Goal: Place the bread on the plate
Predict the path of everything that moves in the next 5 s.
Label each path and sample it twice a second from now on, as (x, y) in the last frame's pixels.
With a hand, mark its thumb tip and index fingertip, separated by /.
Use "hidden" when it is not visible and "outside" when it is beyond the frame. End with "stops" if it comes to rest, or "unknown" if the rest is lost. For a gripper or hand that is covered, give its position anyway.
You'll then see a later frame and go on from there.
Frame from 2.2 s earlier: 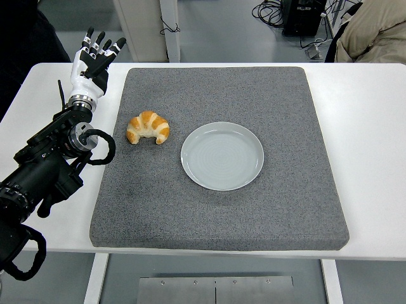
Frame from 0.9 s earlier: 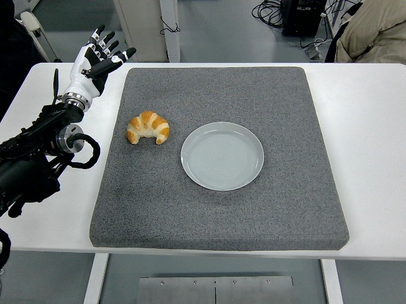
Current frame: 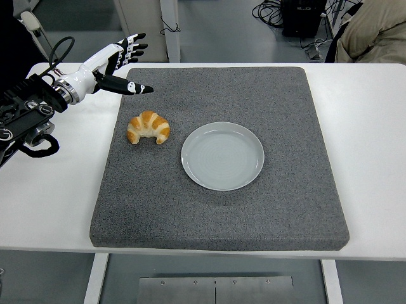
croissant: (148, 127) (148, 127) (148, 127) (148, 127) (148, 127) (148, 127) (148, 127) (148, 126) (145, 96) (146, 57) (149, 18)
white and black robot hand: (153, 90)/(145, 35) (150, 114)/(158, 59) (140, 125)/(154, 71) (145, 138)/(161, 87) (152, 144)/(170, 93) (151, 143)/(168, 94) (156, 140)/(170, 97) (156, 137)/(171, 112) (154, 108)/(168, 87) (155, 69)/(171, 49) (158, 31)/(176, 9)

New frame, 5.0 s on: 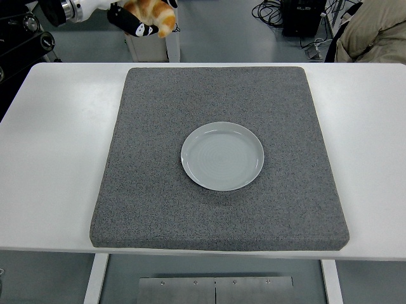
croissant: (149, 16) (206, 38) (242, 70) (240, 104) (225, 129) (223, 143) (219, 149) (216, 154) (215, 152) stops
white and black robot hand: (158, 29)/(176, 7) (213, 53)/(235, 32) (248, 84)/(272, 66) (244, 115)/(269, 100) (228, 139)/(250, 125) (226, 152)/(247, 138) (223, 159)/(245, 144) (220, 164)/(243, 148) (218, 164)/(251, 131) (219, 155)/(246, 107) (211, 124)/(220, 66)

